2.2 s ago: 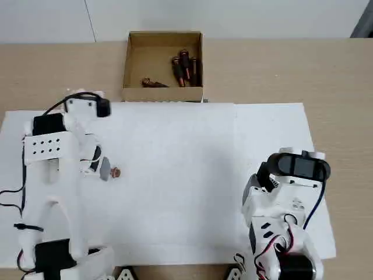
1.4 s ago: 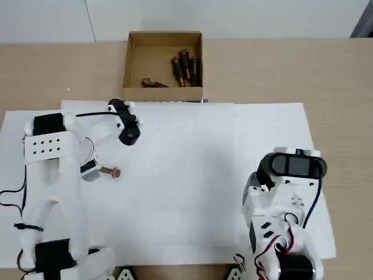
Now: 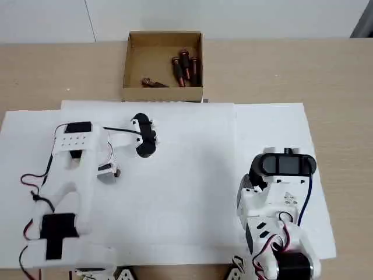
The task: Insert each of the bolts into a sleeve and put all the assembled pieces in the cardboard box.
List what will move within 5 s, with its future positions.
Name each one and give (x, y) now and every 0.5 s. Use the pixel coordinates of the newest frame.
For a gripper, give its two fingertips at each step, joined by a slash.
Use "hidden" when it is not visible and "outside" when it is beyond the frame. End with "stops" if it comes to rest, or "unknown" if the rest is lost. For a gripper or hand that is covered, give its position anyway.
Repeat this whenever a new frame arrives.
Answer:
copper-coloured bolt: (107, 171) (110, 169) (116, 164) (116, 171) (117, 174) (116, 170) (110, 147) (97, 136) (83, 157) (87, 159) (99, 157)
black sleeve: (256, 174) (256, 174) (256, 174) (256, 174) (256, 174) (257, 173) (261, 168) (261, 167) (252, 161) (239, 149) (221, 153)
left gripper: (109, 160)/(107, 183) (112, 162)/(111, 176) (117, 161)/(115, 169) (116, 167)/(115, 175) (118, 171)/(117, 178) (116, 166)/(116, 173) (109, 142)/(112, 147) (95, 129)/(101, 134) (79, 150)/(87, 151) (82, 149)/(91, 148) (92, 147)/(101, 145)
right gripper: (247, 174)/(260, 175) (247, 174)/(260, 175) (247, 174)/(260, 175) (247, 174)/(260, 175) (247, 174)/(260, 175) (247, 173)/(261, 174) (251, 170)/(265, 171) (252, 170)/(266, 171) (244, 163)/(258, 164) (231, 152)/(245, 152) (215, 157)/(228, 154)

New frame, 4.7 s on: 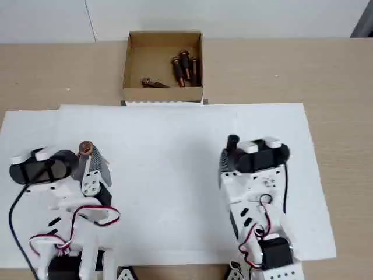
copper-coloured bolt: (89, 157) (106, 157) (123, 156) (140, 156) (149, 159) (156, 163) (159, 165) (167, 170) (173, 174) (177, 170) (189, 164)
black sleeve: (232, 146) (214, 157) (197, 168) (180, 178) (180, 178) (180, 178) (177, 177) (174, 174) (175, 175) (178, 171) (189, 164)
left gripper: (83, 146)/(92, 144) (98, 147)/(107, 145) (113, 148)/(122, 146) (128, 149)/(136, 146) (137, 152)/(146, 149) (145, 155)/(153, 152) (148, 157)/(157, 155) (154, 161)/(166, 161) (147, 159)/(172, 165) (126, 153)/(158, 157) (106, 152)/(123, 153)
right gripper: (225, 150)/(238, 149) (208, 161)/(221, 157) (192, 172)/(203, 166) (175, 184)/(186, 175) (175, 184)/(186, 175) (175, 184)/(186, 175) (172, 179)/(180, 168) (169, 175)/(175, 163) (169, 175)/(176, 163) (171, 172)/(180, 159) (182, 166)/(192, 155)

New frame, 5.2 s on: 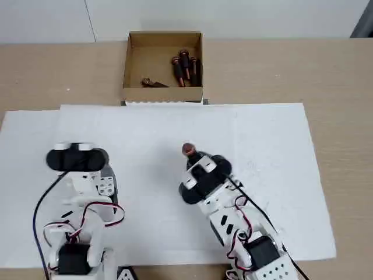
copper-coloured bolt: (196, 160) (218, 150) (218, 128) (202, 96) (179, 63) (171, 62) hidden hidden hidden (172, 76) (172, 76)
black sleeve: (196, 160) (217, 150) (217, 129) (202, 97) (182, 66) hidden hidden hidden hidden (172, 77) (172, 77)
left gripper: (98, 153)/(104, 153) (106, 159)/(112, 159) stops
right gripper: (188, 163)/(199, 152) (208, 151)/(222, 145) (208, 131)/(222, 126) (194, 99)/(208, 95) (175, 64)/(186, 60) (167, 61)/(177, 56) (163, 60)/(179, 52) (162, 52)/(185, 40) (165, 42)/(194, 28) (187, 34)/(220, 21) (228, 56)/(263, 52)

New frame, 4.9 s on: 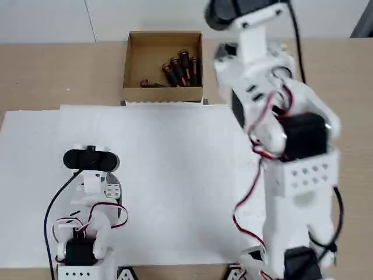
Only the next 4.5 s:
right gripper: (221, 44)/(259, 40) (253, 104)/(276, 101) (268, 146)/(280, 143) (257, 159)/(268, 158) (247, 173)/(255, 172) (248, 179)/(255, 177) stops

